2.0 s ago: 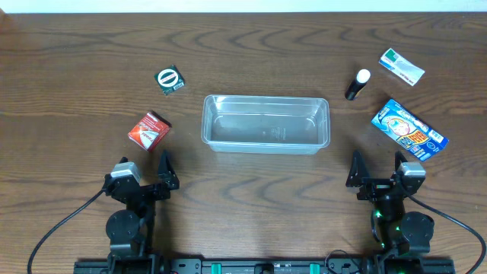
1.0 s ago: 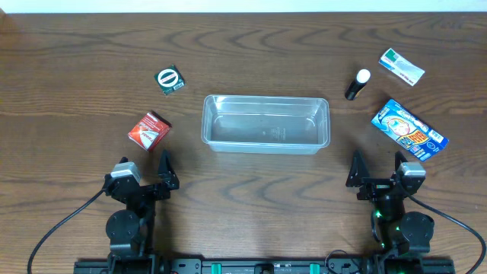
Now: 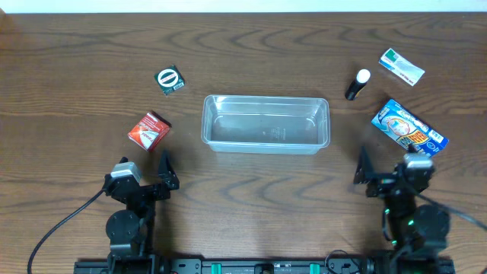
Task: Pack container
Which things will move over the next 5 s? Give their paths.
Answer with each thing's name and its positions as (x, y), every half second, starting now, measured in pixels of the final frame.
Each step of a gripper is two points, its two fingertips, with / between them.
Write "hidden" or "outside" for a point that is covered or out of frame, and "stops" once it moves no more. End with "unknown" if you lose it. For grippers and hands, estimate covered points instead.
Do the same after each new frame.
blue printed box: (410, 129) (410, 129) (410, 129) (410, 130) (408, 133) (391, 130) (349, 116) (308, 102) (290, 104) (290, 114) (292, 112)
robot's right gripper: (365, 145)/(409, 144) (383, 105)/(431, 103) (403, 115)/(446, 116) (399, 122)/(438, 123) (405, 128)/(415, 128) (418, 126)/(418, 126) (353, 80)/(353, 80) (299, 93)/(299, 93) (288, 105)/(288, 105) (286, 112)/(286, 112) (289, 110)/(289, 110)

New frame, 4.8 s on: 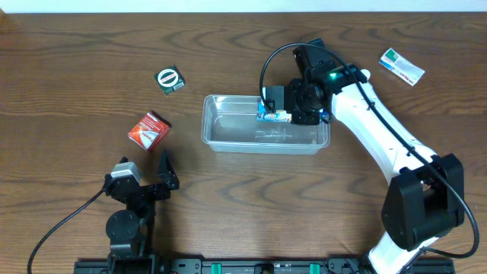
blue printed box: (292, 112) (292, 113) (291, 113) (289, 120) (286, 127) stops
robot's right gripper: (289, 110)/(289, 110) (288, 113)/(288, 113) (290, 122)/(290, 105) (292, 132)/(293, 117) (287, 132)/(289, 108) (312, 86)/(338, 48) (380, 46)/(420, 29) (389, 50)/(425, 37) (385, 66)/(418, 53) (410, 41)/(447, 29) (400, 61)/(435, 51)

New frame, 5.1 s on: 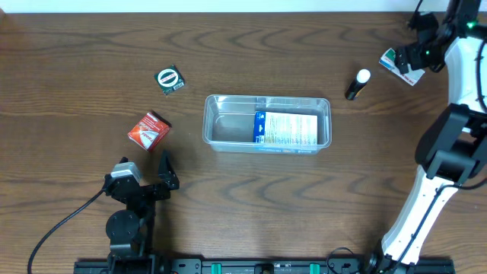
white and green box: (402, 67) (402, 67) (399, 68) (396, 69) (394, 65) (392, 40) (376, 38) (339, 72) (301, 106) (297, 116) (298, 117)
robot's right gripper: (397, 63)/(431, 54) (393, 65)/(425, 56) (389, 71)/(419, 62) (389, 80)/(412, 73) (393, 81)/(404, 79) (398, 66)/(410, 65) (338, 59)/(348, 52) (299, 116)/(305, 103) (300, 128)/(306, 115) (302, 124)/(308, 105) (300, 126)/(305, 106)

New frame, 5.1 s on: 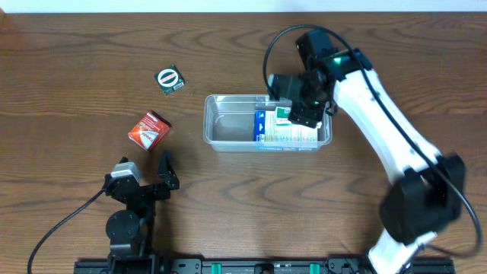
dark bottle with white cap: hidden (358, 84) (358, 84) (358, 84) (358, 84) (359, 85) (358, 84) (342, 79) (308, 69) (275, 93) (257, 105)
robot's right gripper: (294, 122)/(300, 95) (334, 69)/(364, 44) (353, 70)/(381, 62) (351, 71)/(369, 70) (357, 73)/(372, 74) (360, 75)/(369, 76) (360, 78)/(369, 78) (348, 59)/(357, 58) (302, 59)/(310, 52) (263, 87)/(270, 80) (249, 96)/(255, 90)

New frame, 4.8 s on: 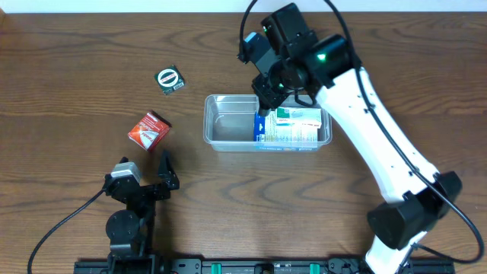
dark bottle with white cap: (265, 100) (247, 113) stops
robot's left gripper: (127, 157)/(165, 152) (127, 157)/(165, 152) (127, 157)/(165, 152) (127, 157)/(165, 152) (127, 157)/(165, 152) (127, 157)/(165, 152) (127, 157)/(165, 152) (127, 157)/(165, 152) (134, 164)/(171, 159) (127, 135)/(166, 138) (139, 128)/(170, 139)
robot's right gripper: (257, 90)/(264, 84) (239, 104)/(245, 98) (239, 105)/(245, 99) (239, 103)/(245, 97) (240, 104)/(247, 96) (239, 104)/(248, 95) (241, 76)/(270, 50) (376, 40)/(421, 45) (420, 45)/(464, 58) stops

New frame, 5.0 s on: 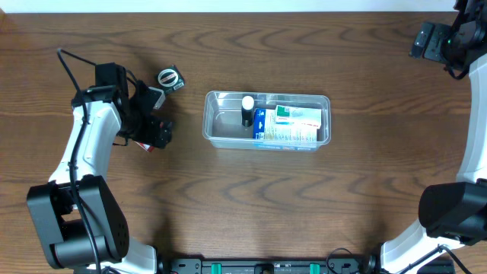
small red box: (150, 131) (150, 131) (150, 131) (150, 131) (152, 133) (161, 131) (188, 104) (221, 100) (225, 107) (226, 113) (225, 114)
robot's left gripper: (139, 128)/(170, 139) (131, 118)/(160, 135) (134, 120)/(161, 138) (137, 126)/(163, 143) (141, 134)/(159, 140) (146, 143)/(165, 143) (178, 106)/(196, 108) (210, 101)/(230, 103) (215, 106)/(236, 109) (216, 115)/(237, 115) (215, 119)/(235, 119)

